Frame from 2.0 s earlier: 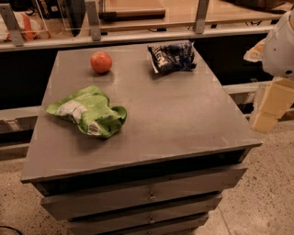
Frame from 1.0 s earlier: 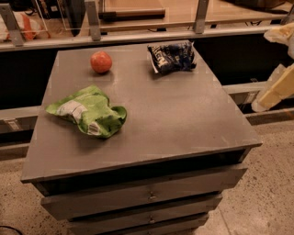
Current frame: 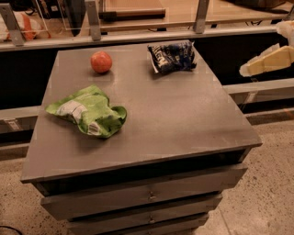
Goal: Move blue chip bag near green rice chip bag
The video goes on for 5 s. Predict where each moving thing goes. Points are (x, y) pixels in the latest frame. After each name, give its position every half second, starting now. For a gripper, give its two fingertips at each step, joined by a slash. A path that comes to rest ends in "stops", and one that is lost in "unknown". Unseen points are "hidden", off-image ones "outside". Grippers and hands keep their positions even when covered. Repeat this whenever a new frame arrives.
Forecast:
robot gripper: (242, 72)/(277, 27) (235, 69)/(270, 31) (232, 68)/(269, 31) (219, 65)/(261, 25) (211, 58)/(254, 23) (206, 53)/(248, 24) (201, 56)/(238, 30) (196, 61)/(229, 34) (191, 65)/(220, 37) (186, 67)/(211, 41) (181, 67)/(203, 43)

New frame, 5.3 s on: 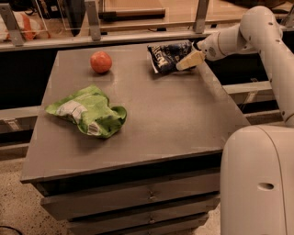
blue chip bag: (172, 57) (169, 56) (169, 57) (171, 58) (166, 63) (157, 70) (147, 78) (147, 77) (143, 81) (132, 86) (126, 90)
robot gripper: (178, 67)/(198, 45) (182, 60)/(190, 51) (186, 55)/(189, 51) (189, 52)/(191, 48) (184, 55)/(187, 51) (175, 61)/(178, 56) (167, 70)/(170, 66) (167, 68)/(169, 64) (164, 69)/(166, 64) (153, 74)/(155, 69) (146, 81)/(148, 70)

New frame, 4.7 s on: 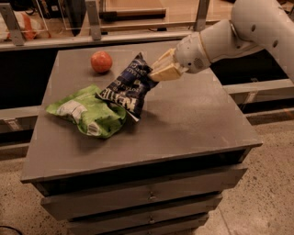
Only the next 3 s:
blue chip bag: (129, 88) (125, 91) (121, 95) (123, 96) stops
robot gripper: (149, 76)/(152, 71) (144, 83)/(146, 69) (138, 90)/(140, 67) (148, 100)/(147, 53) (157, 101)/(158, 47) (167, 97)/(177, 42) (175, 93)/(194, 36)

